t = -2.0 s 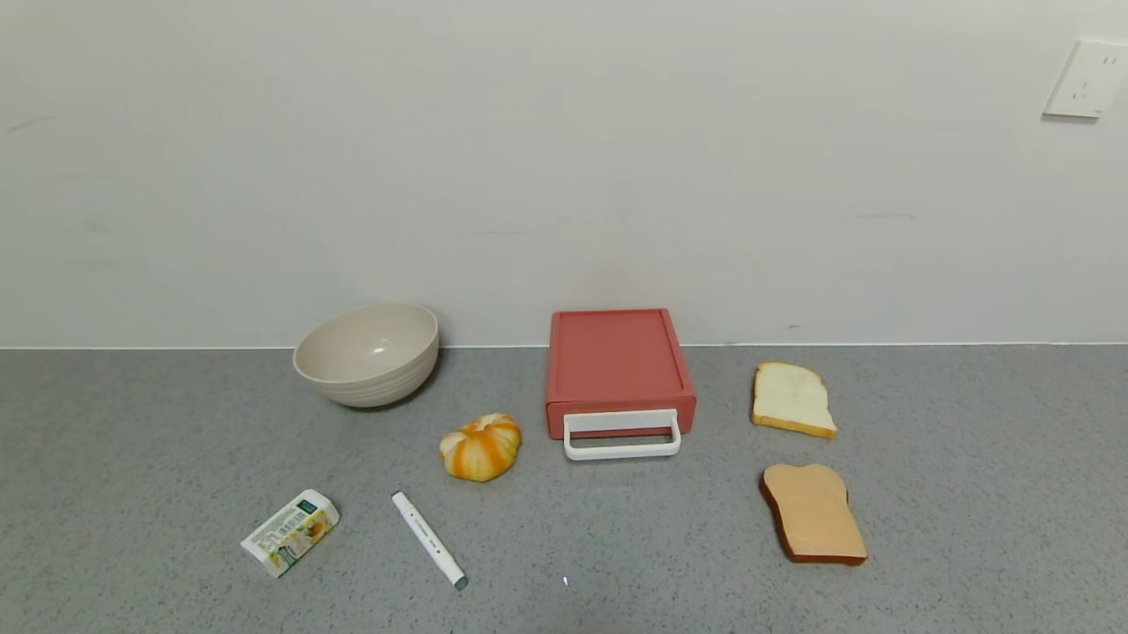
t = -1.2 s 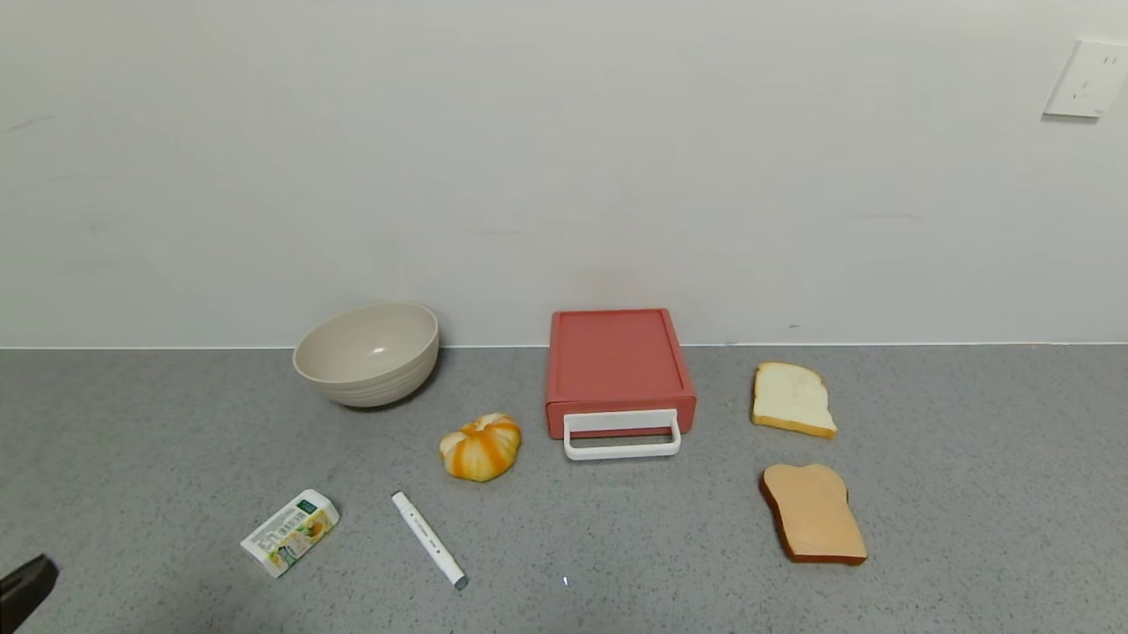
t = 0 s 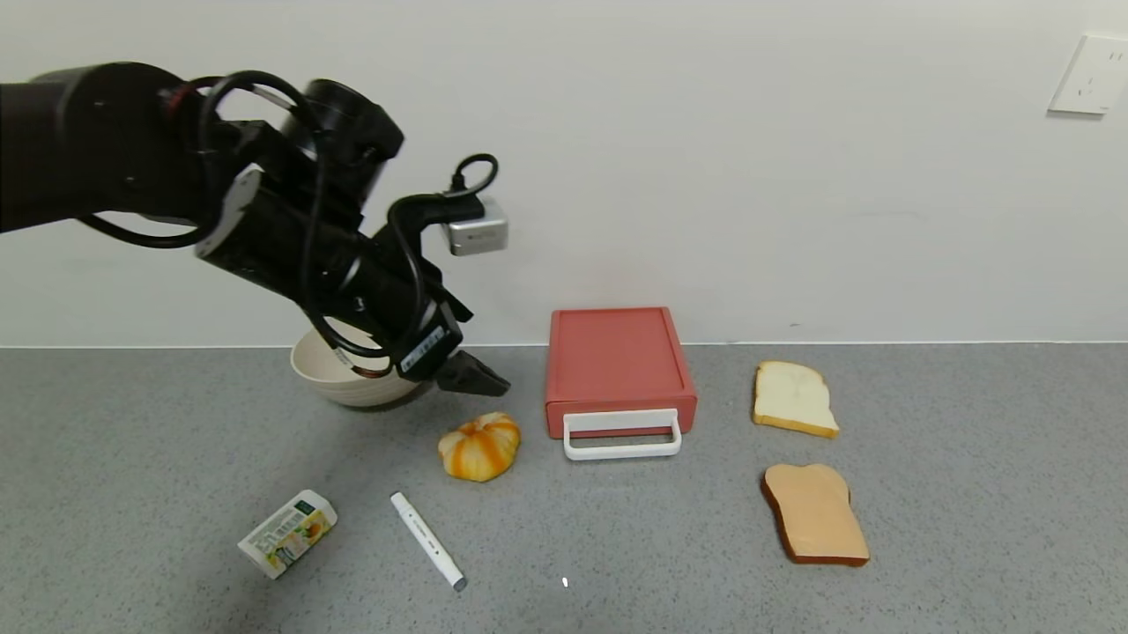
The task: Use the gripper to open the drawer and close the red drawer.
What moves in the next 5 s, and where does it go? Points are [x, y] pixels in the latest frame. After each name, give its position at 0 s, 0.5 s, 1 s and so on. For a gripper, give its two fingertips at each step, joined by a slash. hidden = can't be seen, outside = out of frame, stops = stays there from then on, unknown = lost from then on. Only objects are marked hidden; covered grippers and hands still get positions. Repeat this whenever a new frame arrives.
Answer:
red drawer with white handle: [620, 380] [620, 380] [620, 380] [620, 380] [620, 380] [621, 384] [623, 395] [624, 409] [626, 421] [626, 427] [628, 439]
robot's left gripper: [463, 319]/[503, 385] [562, 390]/[572, 469] [598, 433]/[607, 512] [602, 436]/[612, 511] [600, 445]/[611, 518] [596, 452]/[606, 524] [596, 471]/[604, 545] [593, 493]/[605, 570] [596, 515]/[607, 600] [610, 524]/[620, 614] [614, 541]/outside

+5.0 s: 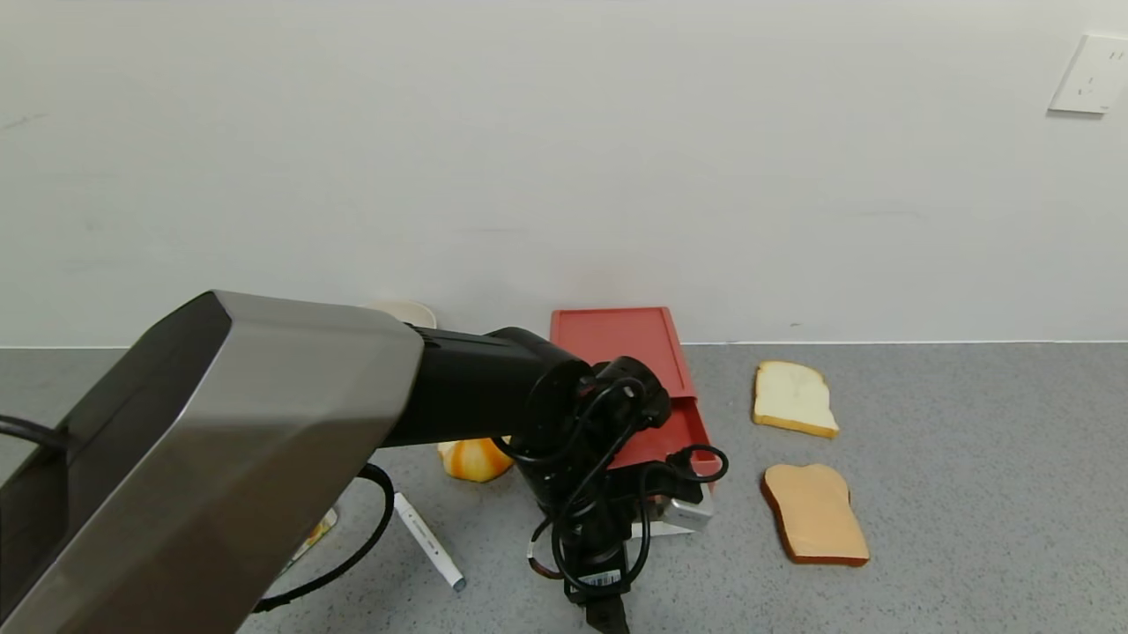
red drawer with white handle: [628, 439] [630, 455] [631, 472] [632, 481] stops
robot's left gripper: [614, 541]/outside [612, 565]/outside [607, 583]/outside [604, 599]/outside [611, 597]/outside [599, 548]/outside [566, 500]/[656, 573] [488, 439]/[590, 449] [448, 412]/[549, 412] [444, 411]/[545, 411] [470, 417]/[563, 447]

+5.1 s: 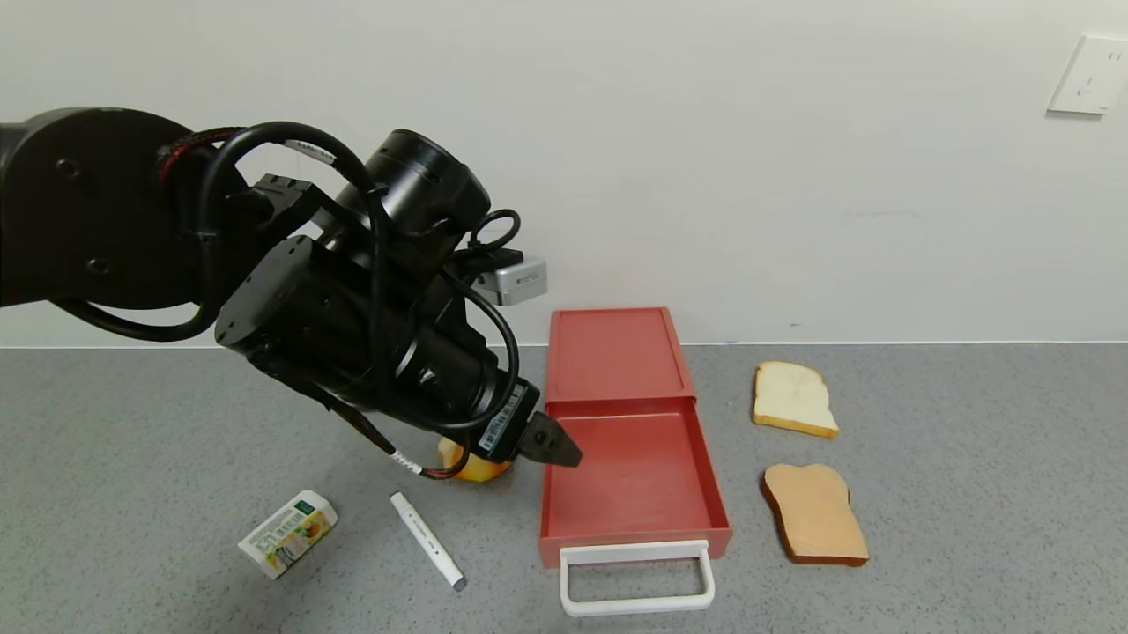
robot's left gripper: [494, 421]/[578, 468] [555, 474]/[617, 566] [602, 558]/outside [625, 631]/outside outside outside outside outside outside [646, 603]/outside [634, 571]/outside

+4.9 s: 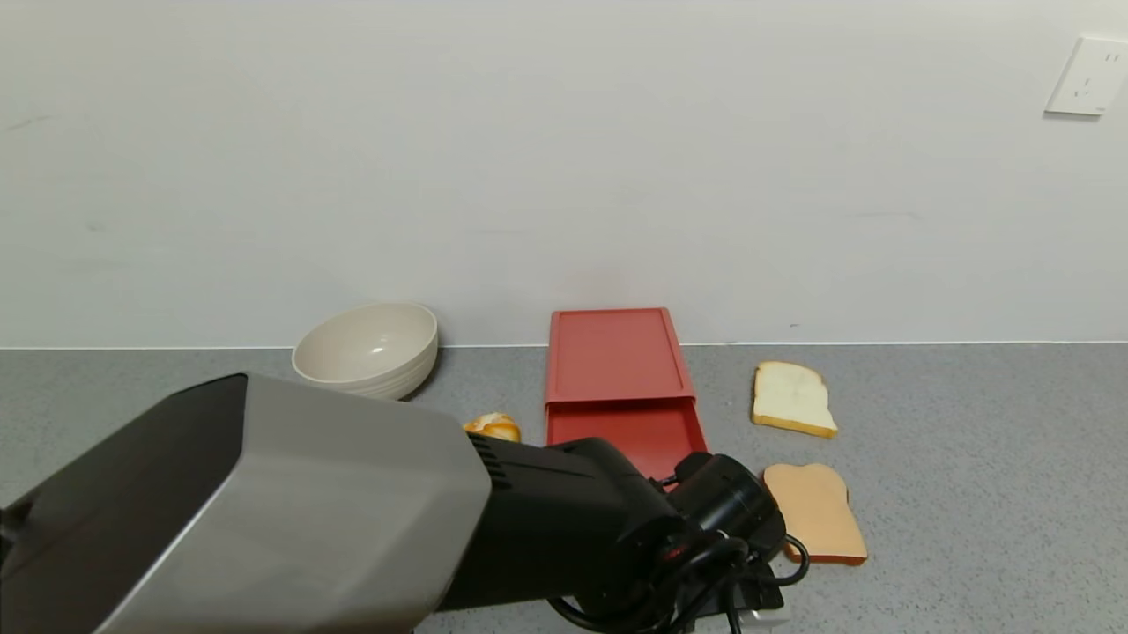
red drawer with white handle: [631, 470] [629, 450] [627, 431] [624, 414] [622, 396] [620, 383] stops
robot's left gripper: [636, 577]/outside [634, 553]/outside [625, 528]/[643, 632] [618, 506]/[638, 602] [610, 482]/[630, 568] [604, 462]/[623, 544] [599, 457]/[618, 537] [585, 456]/[610, 539] [536, 422]/[603, 490] [430, 376]/[525, 424] [275, 353]/[384, 391]

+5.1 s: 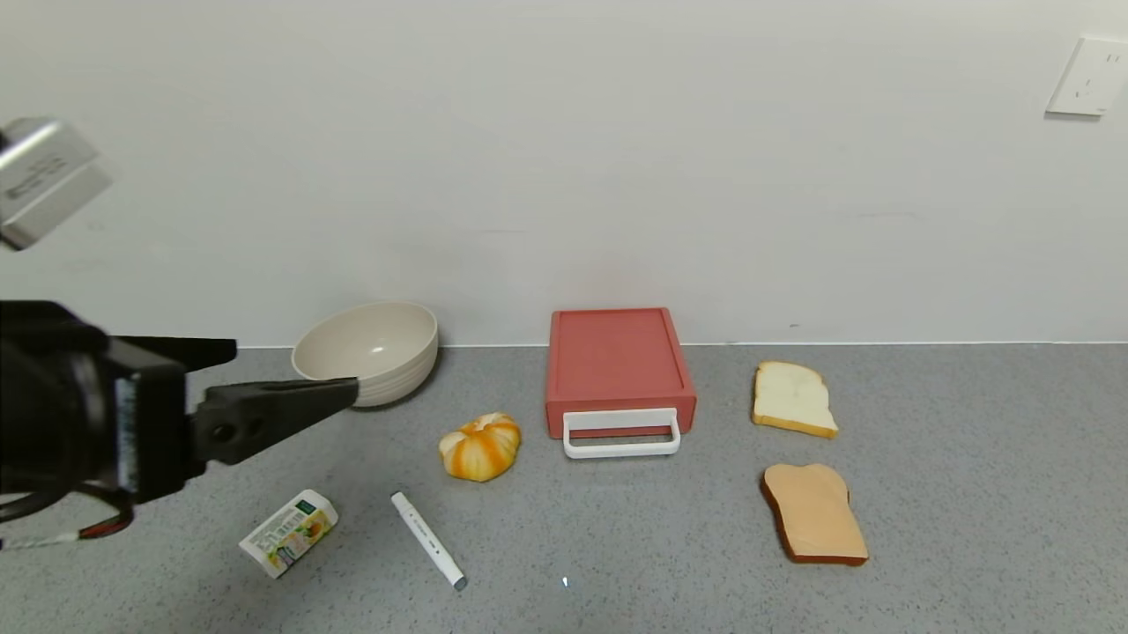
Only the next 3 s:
robot's left gripper: [245, 359]/[356, 397] outside/[79, 496] outside outside outside outside outside

